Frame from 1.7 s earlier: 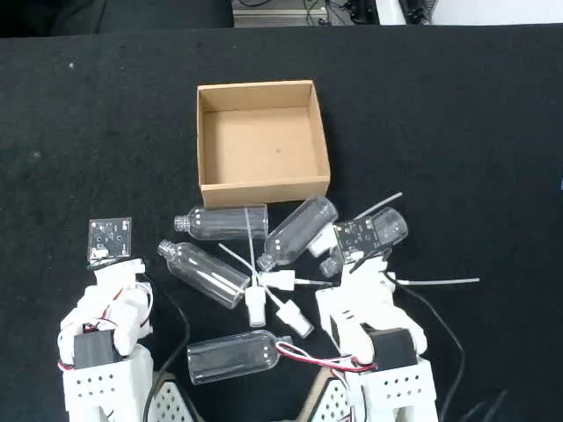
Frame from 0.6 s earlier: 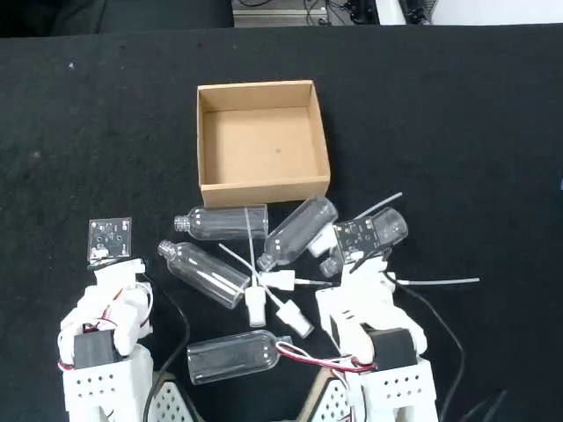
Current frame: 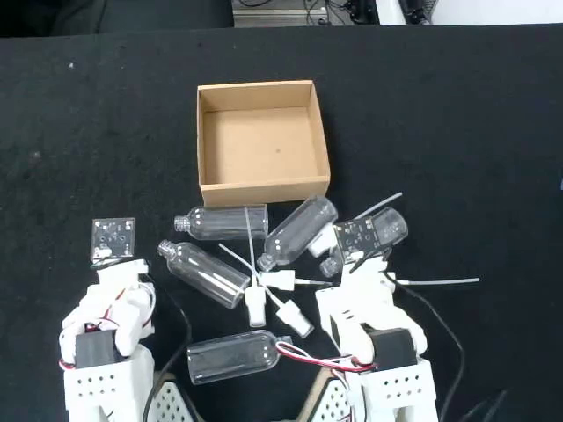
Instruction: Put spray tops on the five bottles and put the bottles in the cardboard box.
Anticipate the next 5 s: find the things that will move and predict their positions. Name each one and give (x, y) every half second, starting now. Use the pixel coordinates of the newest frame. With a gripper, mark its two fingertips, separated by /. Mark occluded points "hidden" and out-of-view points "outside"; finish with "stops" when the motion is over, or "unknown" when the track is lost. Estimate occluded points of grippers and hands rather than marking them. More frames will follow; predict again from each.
clear plastic bottle: (237, 357) (237, 357) (237, 357) (237, 357) (237, 357) (237, 357) (235, 352) (192, 314) (95, 283) (42, 308) (46, 311)
left gripper: (126, 295)/(136, 295) (134, 290)/(150, 296) (143, 286)/(163, 297) (158, 288)/(181, 308) (201, 315)/(220, 355) (230, 331)/(249, 382) (234, 331)/(254, 375) (189, 295)/(213, 326) (86, 261)/(124, 281) (29, 287)/(70, 306) (32, 292)/(77, 313)
right gripper: (347, 283)/(357, 281) (352, 282)/(362, 279) (357, 281)/(367, 277) (361, 279)/(371, 275) stops

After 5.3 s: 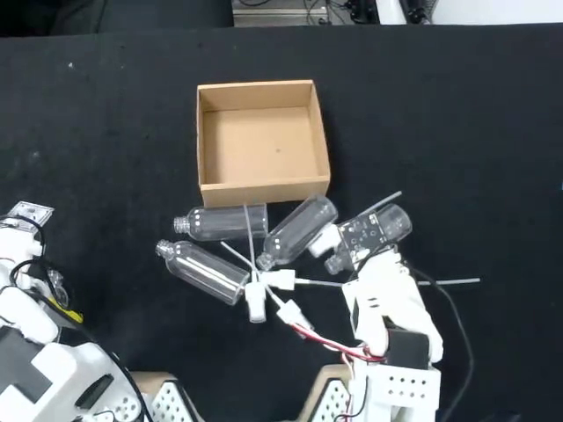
clear plastic bottle: (48, 311) (48, 303) (47, 294) (46, 286) (46, 286) (46, 286) (46, 286) (46, 286) (46, 286) (62, 279) (90, 253)
white spray top: (276, 300) (276, 300) (276, 300) (276, 300) (276, 300) (276, 300) (276, 300) (276, 300) (276, 300) (299, 273) (336, 242)
left gripper: (37, 295)/(82, 319) (34, 285)/(78, 302) (32, 276)/(75, 285) (29, 266)/(71, 268) (29, 266)/(71, 268) (29, 266)/(71, 268) (29, 266)/(71, 268) (29, 266)/(71, 268) (29, 266)/(71, 267) (46, 255)/(87, 257) (72, 225)/(114, 222)
right gripper: (361, 279)/(371, 274) (334, 294)/(348, 282) (307, 309)/(325, 291) (280, 324)/(302, 299) (279, 324)/(302, 299) (280, 323)/(302, 300) (281, 323)/(302, 302) (282, 322)/(300, 303) (283, 321)/(299, 305) (310, 290)/(322, 273) (399, 261)/(414, 251)

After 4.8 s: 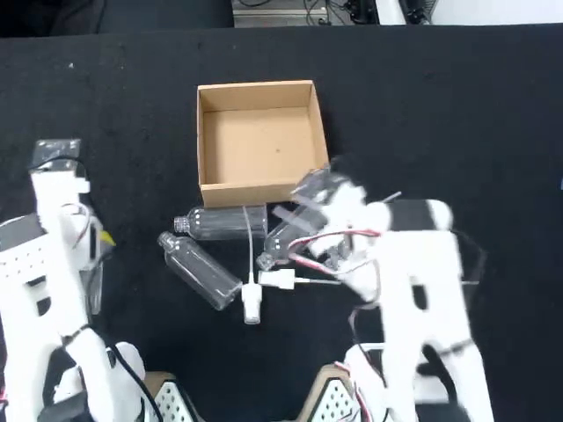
clear plastic bottle: (85, 268) (98, 231) (102, 235) (106, 238) (107, 239) (107, 240) (107, 240) (107, 240) (107, 240) (107, 240) (112, 202)
white spray top: (336, 242) hidden hidden hidden hidden (516, 296) (520, 317) (522, 320) (525, 323) (518, 298) (479, 238)
left gripper: (70, 239)/(113, 242) (75, 205)/(116, 192) (77, 214)/(117, 198) (79, 223)/(119, 205) (80, 224)/(119, 206) (80, 225)/(121, 207) (80, 225)/(121, 207) (80, 225)/(121, 207) (80, 225)/(121, 207) (80, 225)/(121, 206) (86, 182)/(132, 169)
right gripper: (347, 258)/(359, 241) (477, 266)/(496, 266) (498, 273)/(509, 264) (519, 281)/(523, 262) (502, 301)/(498, 282) (495, 305)/(495, 288) (494, 309)/(509, 295) (501, 305)/(518, 293) (507, 303)/(526, 293) (508, 272)/(529, 271) (475, 205)/(498, 210)

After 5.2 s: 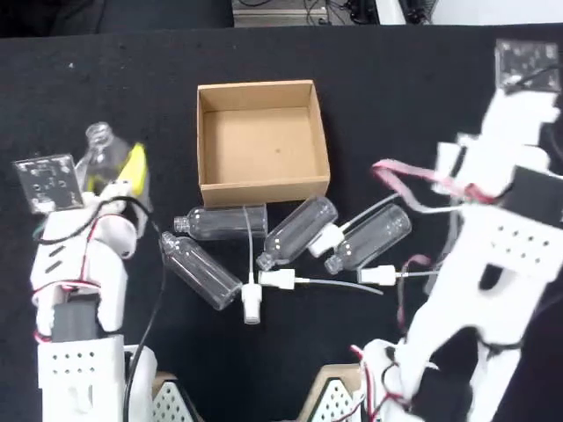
clear plastic bottle: (115, 176) (154, 180) (187, 185) (195, 191) (199, 190) stops
white spray top: (457, 211) (359, 132) (279, 68) (268, 66) (250, 72) (246, 78) (238, 84) (224, 92) (205, 101) (195, 132) (194, 156)
left gripper: (90, 154)/(140, 145) (130, 155)/(178, 152) (165, 158)/(211, 161) (175, 165)/(222, 169) (180, 159)/(229, 163) stops
right gripper: (453, 174)/(478, 179) (346, 99)/(377, 97) (258, 38)/(296, 31) (248, 37)/(287, 30) (233, 38)/(274, 33) (232, 45)/(276, 40) (224, 54)/(273, 48) (209, 62)/(255, 52) (185, 74)/(228, 57) (168, 111)/(205, 89) (228, 116)/(268, 94)

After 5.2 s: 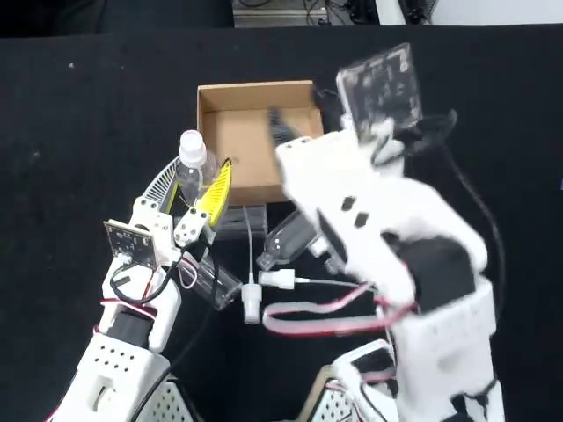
clear plastic bottle: (201, 272) (201, 272) (201, 272) (201, 272) (201, 272) (192, 285) (181, 301) (183, 299) (180, 303) (177, 306) (175, 309)
clear plastic bottle: (224, 222) (224, 222) (224, 222) (224, 222) (224, 225) (222, 240) (221, 259) (220, 262) (220, 266) (219, 269) (218, 272)
clear plastic bottle: (299, 232) (299, 232) (299, 232) (299, 233) (293, 242) (288, 259) (287, 276) (287, 283) (287, 287) (287, 290) (287, 291)
clear plastic bottle: (370, 238) (370, 238) (370, 238) (372, 242) (376, 248) (379, 251) (379, 253) (381, 257) stops
white spray top: (251, 280) (251, 280) (251, 280) (251, 280) (250, 285) (249, 303) (249, 324) (249, 330) (248, 334) (248, 338) (247, 341)
white spray top: (305, 281) (305, 281) (305, 281) (305, 281) (304, 287) (304, 303) (305, 319) (305, 323) (305, 333) (306, 342) (306, 348)
white spray top: (346, 227) (346, 227) (346, 227) (346, 227) (349, 230) (346, 231) (338, 232) (335, 241) stops
open cardboard box: (261, 143) (261, 143) (261, 143) (261, 144) (265, 148) (267, 162) (267, 178) (271, 183) (270, 186) (269, 189) (268, 191)
right gripper: (273, 109)/(317, 88) (322, 150)/(356, 138) (314, 156)/(347, 148) (316, 159)/(340, 153) (321, 161)/(335, 154) (326, 170)/(337, 163) (328, 184)/(339, 178) (331, 194)/(345, 188) (333, 199)/(350, 191) (335, 204)/(356, 194) (345, 210)/(367, 201)

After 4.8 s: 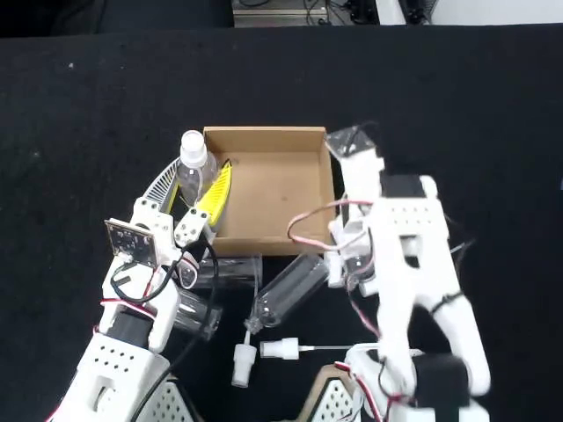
clear plastic bottle: (199, 188) (199, 188) (199, 188) (208, 184) (223, 141) (220, 141) (207, 141) (194, 141) (198, 141) (201, 141) (204, 141)
white spray top: (195, 164) (195, 164) (195, 164) (206, 159) (219, 110) (216, 113) (202, 114) (189, 115) (193, 116) (197, 116) (201, 117)
open cardboard box: (268, 191) (268, 190) (267, 190) (267, 190) (267, 190) (267, 190) (258, 188) (249, 186) (247, 184) (245, 183) (244, 181)
left gripper: (179, 157)/(230, 162) (180, 158)/(230, 162) (180, 158)/(230, 163) (189, 155)/(238, 161) (202, 111)/(251, 117) (200, 113)/(245, 115) (187, 115)/(230, 116) (175, 117)/(216, 117) (179, 117)/(220, 118) (183, 117)/(223, 118) (186, 117)/(227, 119)
right gripper: (336, 207)/(360, 195) (358, 216)/(377, 209) (381, 226)/(395, 223) (386, 244)/(398, 245) stops

